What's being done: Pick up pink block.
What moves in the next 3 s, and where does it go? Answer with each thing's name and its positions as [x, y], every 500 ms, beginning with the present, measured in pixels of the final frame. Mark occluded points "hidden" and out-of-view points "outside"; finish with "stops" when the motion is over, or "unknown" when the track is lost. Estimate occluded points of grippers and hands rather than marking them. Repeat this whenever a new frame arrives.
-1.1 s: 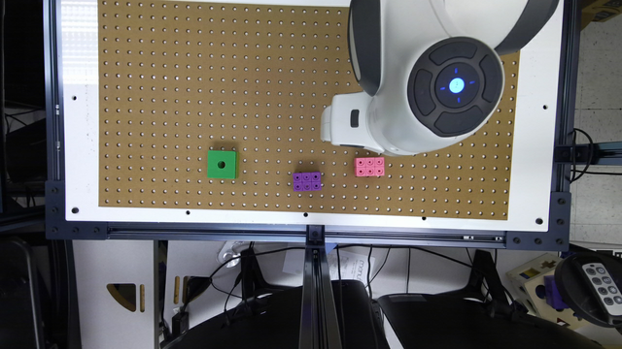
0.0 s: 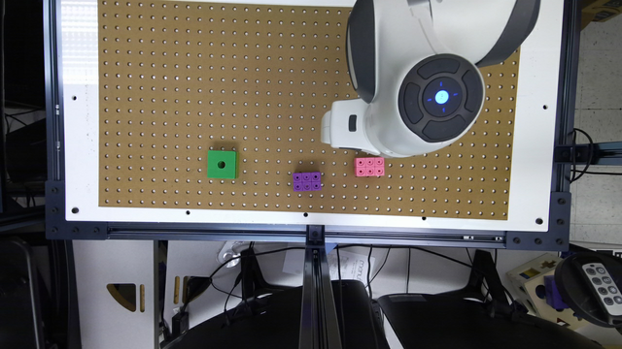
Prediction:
gripper: [371, 139] [373, 160] [372, 168] [369, 165] [368, 165] stops

